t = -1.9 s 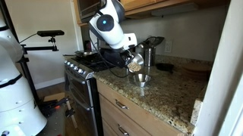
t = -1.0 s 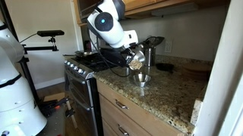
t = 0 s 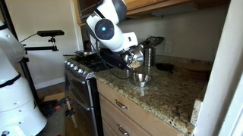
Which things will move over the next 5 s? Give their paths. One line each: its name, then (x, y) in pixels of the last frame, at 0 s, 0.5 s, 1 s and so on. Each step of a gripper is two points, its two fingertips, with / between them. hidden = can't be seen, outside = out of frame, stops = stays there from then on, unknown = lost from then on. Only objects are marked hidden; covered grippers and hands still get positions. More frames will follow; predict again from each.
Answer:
tan cereal pieces: (135, 64) (135, 64) (135, 64) (135, 68) (139, 76) (141, 80) stops

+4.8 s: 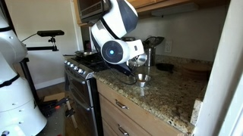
small steel bowl: (137, 59) (138, 59) (137, 59) (138, 59) (138, 59) (138, 60) (138, 62) (138, 63) (138, 63) (134, 64) (130, 64)
gripper: (131, 53)/(130, 53) (131, 53)/(130, 53) (131, 53)/(130, 53) (131, 53)/(130, 52) (131, 54)/(131, 53) (132, 54)/(131, 54) (132, 55)/(131, 54) (133, 59)/(132, 58) (133, 60)/(132, 59) (130, 60)/(129, 60) (125, 62)/(124, 62)

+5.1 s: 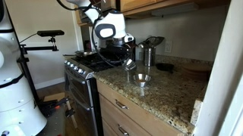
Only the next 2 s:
small steel bowl: (129, 65) (125, 66) (121, 67) (120, 70) (119, 71)
gripper: (124, 63)/(123, 63) (120, 65)/(119, 65) (117, 66)/(116, 66) (116, 68)/(115, 68) (115, 69)/(114, 69)

